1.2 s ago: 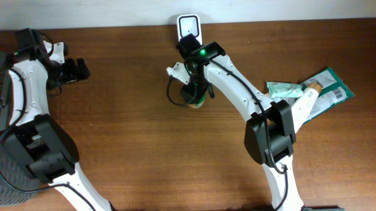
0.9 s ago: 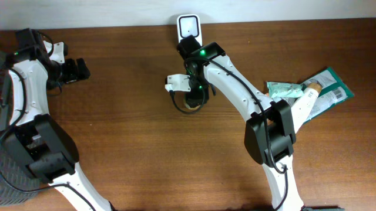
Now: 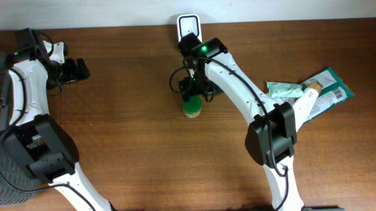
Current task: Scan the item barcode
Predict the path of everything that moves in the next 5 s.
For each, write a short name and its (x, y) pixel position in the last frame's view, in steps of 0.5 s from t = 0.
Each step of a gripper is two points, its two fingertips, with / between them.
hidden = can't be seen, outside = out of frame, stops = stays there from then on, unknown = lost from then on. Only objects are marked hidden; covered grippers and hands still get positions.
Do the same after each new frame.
green-lidded jar: (192, 107) (185, 95) (178, 84) (199, 45) (197, 16) (216, 40) (251, 78) (258, 80) stops
robot's right gripper: (187, 100)/(210, 94) (181, 108)/(202, 101) (176, 97)/(181, 91) (190, 59)/(195, 49) (194, 22)/(196, 11) (188, 29)/(195, 18) (252, 71)/(263, 70) (256, 66)/(286, 66) (276, 96)/(312, 96) (292, 113)/(329, 117) (277, 125)/(309, 127)

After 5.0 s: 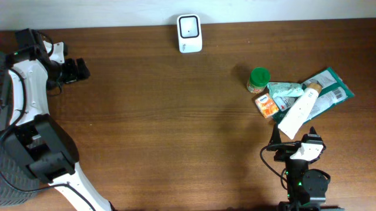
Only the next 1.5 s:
robot's left gripper: (64, 81)/(89, 73) (57, 73)/(84, 65) (78, 121)/(115, 122) (99, 131)/(132, 135)

